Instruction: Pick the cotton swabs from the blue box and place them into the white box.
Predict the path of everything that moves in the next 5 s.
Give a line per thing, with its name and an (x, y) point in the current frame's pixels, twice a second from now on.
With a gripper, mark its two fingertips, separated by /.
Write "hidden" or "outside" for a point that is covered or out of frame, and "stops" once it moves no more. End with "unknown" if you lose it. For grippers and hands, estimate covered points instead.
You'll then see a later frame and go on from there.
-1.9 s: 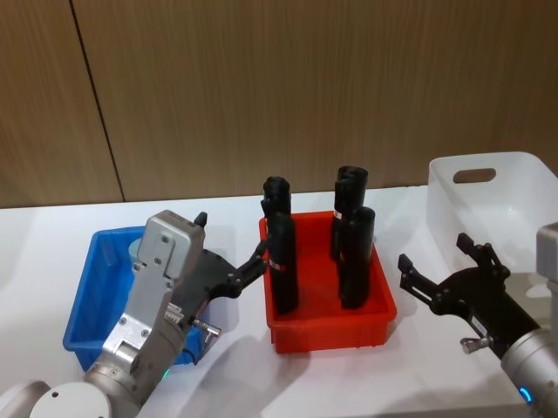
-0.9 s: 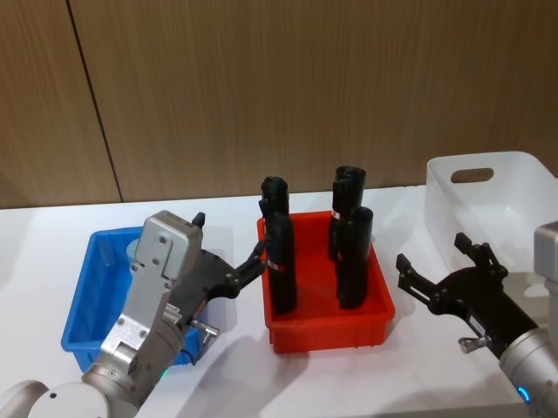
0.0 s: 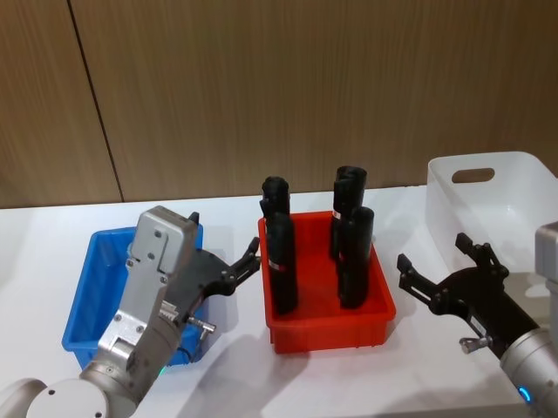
cotton swab jar with blue lid: hidden hidden (147, 308) (147, 308) (147, 308) (147, 308) (147, 308) (147, 308) (148, 308) (149, 308) (155, 295)
robot's left gripper: (193, 223)/(250, 246) (166, 245)/(223, 263) (133, 275)/(189, 289) (97, 300)/(153, 308) (86, 302)/(140, 308) (92, 299)/(144, 306) (107, 296)/(156, 305) (124, 289)/(171, 300) (127, 290)/(173, 301) (131, 294)/(171, 303) (132, 290)/(163, 297)

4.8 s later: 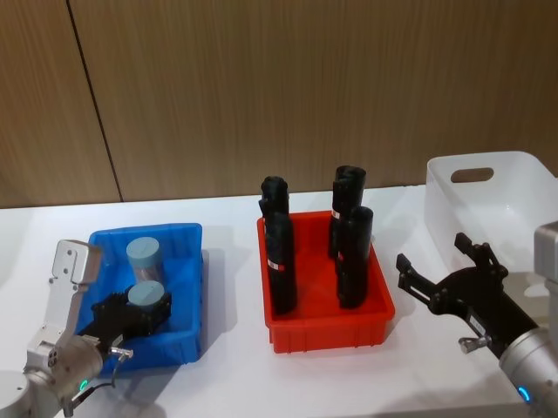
cotton swab jar with blue lid: (149, 307) (164, 275) (186, 244) (231, 233) (273, 227) (298, 224) (306, 223) stops
robot's left gripper: (134, 295)/(165, 302) (134, 268)/(166, 278) (169, 222)/(202, 236) (218, 207)/(250, 223) (264, 201)/(293, 218) (288, 198)/(316, 215) (295, 197)/(323, 214) stops
robot's right gripper: (401, 257)/(457, 237) (401, 257)/(457, 237) (401, 257)/(457, 237) (401, 257)/(457, 237) (401, 257)/(457, 237) (401, 257)/(457, 237) (387, 263)/(441, 238) (355, 270)/(405, 240) (328, 269)/(375, 239) (313, 261)/(358, 233) (300, 254)/(345, 226)

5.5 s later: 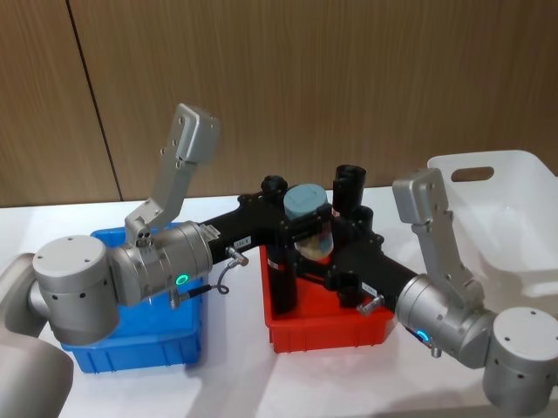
cotton swab jar with blue lid: (310, 222) (309, 222) (307, 222) (306, 222) (328, 223) (385, 218) (449, 204) (500, 198) (513, 232) (504, 276) (504, 276)
robot's right gripper: (290, 250)/(334, 221) (288, 243)/(319, 223) (286, 243)/(314, 224) (285, 242)/(313, 223) (311, 242)/(339, 226) (368, 234)/(397, 223) (433, 213)/(463, 206) (485, 205)/(517, 201) (500, 208)/(545, 204) (501, 209)/(552, 205) (500, 210)/(552, 205)

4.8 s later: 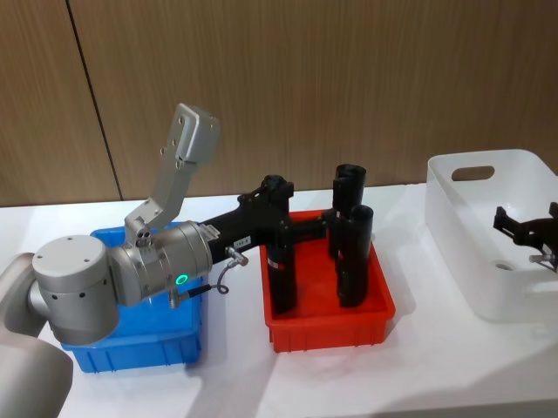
robot's left gripper: (291, 192)/(331, 218) (284, 196)/(326, 222) (259, 207)/(305, 234) (232, 215)/(283, 243) (207, 221)/(262, 248) (201, 222)/(258, 248) stops
robot's right gripper: (500, 210)/(552, 205) (495, 212)/(547, 206) (472, 221)/(524, 212) (444, 234)/(497, 220) (415, 249)/(470, 231) (401, 257)/(457, 237) (401, 257)/(457, 237) (400, 257)/(456, 237) (387, 256)/(438, 233) (371, 250)/(415, 227) (359, 240)/(399, 219)

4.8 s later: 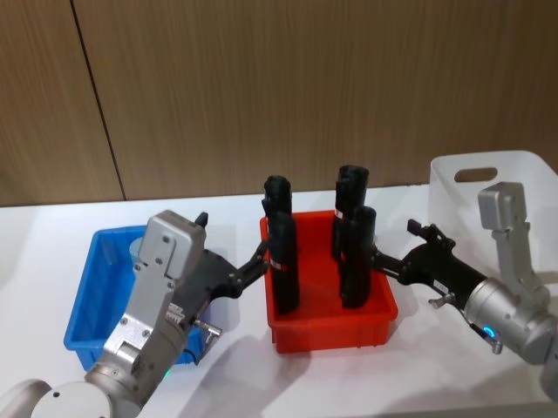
black garbage bag roll: (355, 258) (355, 257) (355, 256) (355, 256) (352, 257) (349, 257) (350, 247) (365, 214) (404, 196) (451, 220) (498, 245)
robot's right gripper: (364, 244)/(405, 222) (353, 235)/(391, 214) (348, 226)/(385, 206) (342, 223)/(379, 203) (328, 228)/(361, 207) (325, 225)/(344, 212) (328, 213)/(344, 202) (347, 173)/(362, 164) (401, 125)/(418, 117) (478, 102)/(498, 95) (527, 109)/outside

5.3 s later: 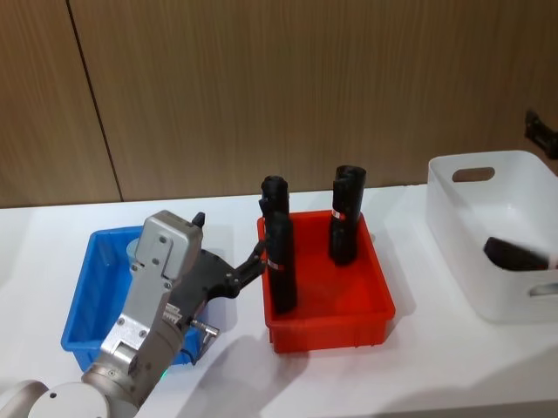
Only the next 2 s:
robot's right gripper: (531, 113)/outside (533, 114)/outside (535, 114)/outside (535, 114)/outside (506, 142)/outside

